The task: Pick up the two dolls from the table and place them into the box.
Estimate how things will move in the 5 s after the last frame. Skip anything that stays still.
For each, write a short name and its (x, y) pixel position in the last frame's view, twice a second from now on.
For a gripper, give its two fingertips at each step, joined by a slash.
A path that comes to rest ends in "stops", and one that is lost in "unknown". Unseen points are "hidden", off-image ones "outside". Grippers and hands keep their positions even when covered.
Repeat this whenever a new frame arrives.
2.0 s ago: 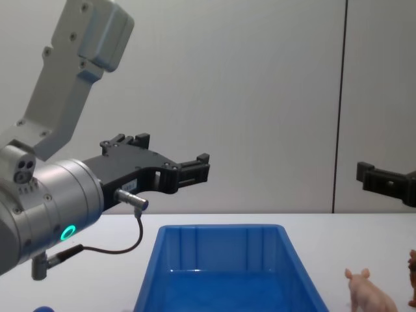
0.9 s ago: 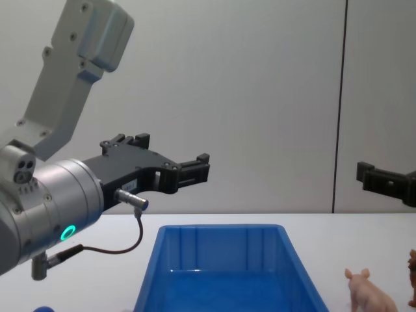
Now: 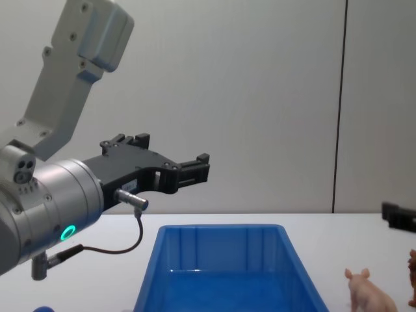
brown toy lion: (413, 278) (413, 278) (413, 278) (410, 273) (391, 245) (372, 217) (328, 223) (248, 279) (208, 300) stops
right gripper: (386, 211)/(415, 204) (407, 257)/(415, 250) (412, 283)/(415, 276) outside outside outside (331, 214)/(356, 208) (262, 205)/(289, 198) (246, 212)/(292, 202) (285, 214)/(339, 205) (328, 239)/(384, 230)

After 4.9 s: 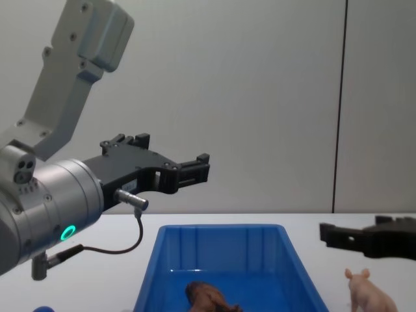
pink toy pig: (370, 295) (370, 295) (366, 293) (363, 291) (358, 263) (319, 211) (235, 252) (207, 276) stops
left gripper: (144, 140)/(204, 162) (144, 140)/(204, 162) (144, 140)/(204, 162) (144, 140)/(204, 162) (144, 140)/(204, 162) (144, 140)/(204, 162) (144, 140)/(204, 162) (144, 140)/(204, 162) (143, 140)/(204, 162) (142, 142)/(202, 164) (110, 171)/(171, 191)
right gripper: (324, 232)/(381, 223) (341, 267)/(398, 257) (344, 282)/(386, 274) (347, 297)/(375, 291) (345, 274)/(368, 268) (306, 221)/(328, 216) (250, 202)/(283, 193) (244, 204)/(291, 192) (285, 208)/(339, 197) (320, 212)/(378, 201) (329, 213)/(388, 202)

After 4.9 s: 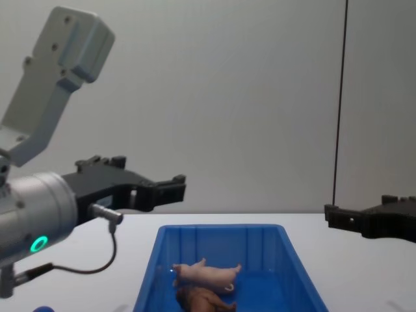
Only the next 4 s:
rounded blue toy: (44, 311) (44, 311) (44, 311) hidden (44, 311) (44, 307) (66, 283) (111, 247) (161, 270)
left gripper: (120, 162)/(181, 183) (69, 207)/(133, 223) (33, 252)/(98, 263) (26, 292)/(83, 298) (30, 311)/(65, 311) (33, 308)/(62, 310) (51, 273)/(81, 276) (95, 233)/(124, 236) (167, 191)/(198, 199)

